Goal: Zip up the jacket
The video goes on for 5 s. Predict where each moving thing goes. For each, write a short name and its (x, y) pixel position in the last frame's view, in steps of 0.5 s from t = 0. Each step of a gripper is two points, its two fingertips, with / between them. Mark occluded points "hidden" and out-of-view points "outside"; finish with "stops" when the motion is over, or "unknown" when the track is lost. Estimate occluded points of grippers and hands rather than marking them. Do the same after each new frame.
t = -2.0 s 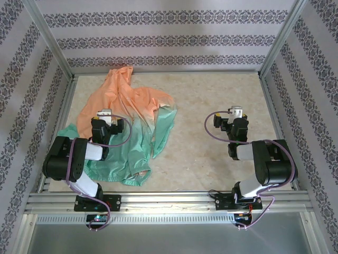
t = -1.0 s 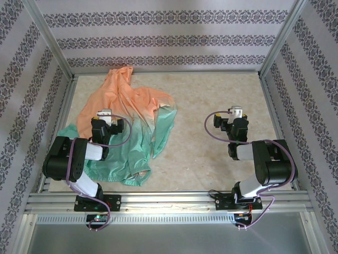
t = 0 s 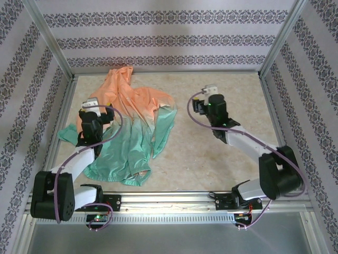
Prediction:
orange and teal jacket: (124, 129) (124, 129) (135, 126) (149, 122) (157, 120) (156, 120) (154, 120) (144, 120) (143, 121) (145, 118) (147, 118)
robot's left gripper: (89, 108)/(107, 105) (109, 129)/(115, 127) (126, 133)/(129, 132) (160, 125)/(162, 125) (161, 127)/(163, 126) (155, 130)/(162, 129) (166, 142)/(166, 142) (144, 140)/(144, 140) (143, 143)/(144, 143) (150, 128)/(150, 128) (131, 142)/(135, 140)
robot's right gripper: (197, 98)/(212, 96) (154, 117)/(160, 115) (157, 122)/(159, 122) (187, 120)/(188, 120) (191, 120)/(194, 120) (178, 125)/(181, 125) (181, 128)/(184, 129) (185, 128)/(190, 129) (167, 130)/(176, 130) (187, 121)/(187, 121) (197, 121)/(197, 121)

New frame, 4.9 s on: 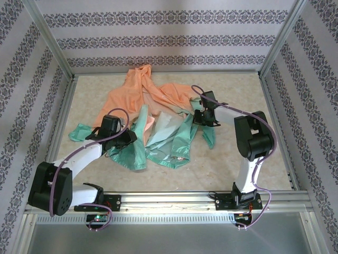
robot's left gripper: (135, 139)/(136, 138) (129, 148)/(136, 146) (140, 162)/(149, 162) (141, 150)/(141, 150) (144, 150)/(145, 150) (153, 139)/(153, 139) (152, 136)/(152, 136) (151, 136)/(151, 136) (147, 140)/(148, 139) (137, 145)/(143, 143) (144, 147)/(149, 145)
robot's right gripper: (197, 121)/(197, 121) (187, 117)/(192, 117) (168, 129)/(173, 129) (168, 131)/(173, 132) (157, 133)/(162, 133) (155, 131)/(161, 133) (157, 135)/(163, 140) (153, 135)/(158, 140) (155, 135)/(155, 135) (157, 137)/(157, 137) (154, 138)/(154, 138)

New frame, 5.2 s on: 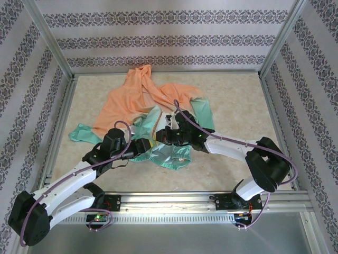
robot's left gripper: (148, 147)/(152, 145) (152, 144)/(155, 142) (151, 147)/(154, 145) (152, 148)/(156, 146) (155, 145)/(158, 143) (156, 145)/(160, 143) (157, 146)/(159, 145) (154, 147)/(157, 145) (156, 145)/(158, 143) (156, 144)/(156, 144) (154, 145)/(154, 145)
robot's right gripper: (154, 139)/(154, 139) (155, 140)/(155, 140) (156, 140)/(156, 140) (158, 138)/(158, 138) (158, 139)/(158, 139) (159, 139)/(159, 139) (157, 138)/(157, 138) (156, 139)/(156, 139) (156, 140)/(156, 140) (156, 140)/(158, 141) (165, 146)/(175, 146)

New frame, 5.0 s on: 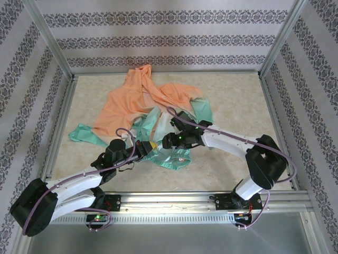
robot's right gripper: (165, 146)/(175, 146) (177, 153)/(182, 152) (170, 142)/(170, 142) (193, 154)/(198, 155) (187, 149)/(195, 148) (197, 147)/(197, 147) (167, 136)/(167, 136) (187, 150)/(187, 150) (188, 145)/(194, 146) (188, 157)/(195, 155) (190, 160)/(195, 159)

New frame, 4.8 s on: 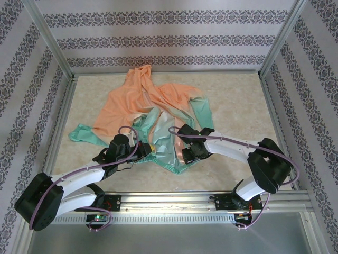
robot's left gripper: (153, 148)/(153, 148) (153, 147)/(153, 147) (153, 136)/(153, 136) (153, 128)/(153, 128) (156, 126)/(157, 126) (158, 126)/(158, 126) stops
robot's right gripper: (188, 160)/(195, 158) (192, 157)/(192, 157) (178, 140)/(178, 140) (171, 129)/(171, 129) (169, 129)/(169, 129) (167, 132)/(167, 132) stops

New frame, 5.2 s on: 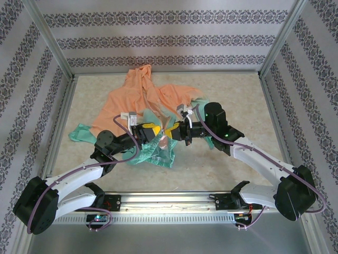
robot's left gripper: (159, 127)/(159, 127) (159, 129)/(159, 129) (158, 128)/(158, 128) (158, 127)/(158, 127) (158, 127)/(158, 127) (158, 127)/(158, 127) (159, 127)/(159, 127) (155, 132)/(155, 132) (152, 143)/(152, 143) (154, 145)/(154, 145) (155, 144)/(155, 144)
robot's right gripper: (165, 132)/(165, 132) (166, 130)/(166, 130) (165, 133)/(165, 133) (165, 134)/(165, 134) (165, 135)/(165, 135) (165, 133)/(165, 133) (165, 132)/(165, 132) (168, 136)/(168, 136) (171, 154)/(174, 153) (164, 146)/(167, 144) (158, 143)/(161, 142)

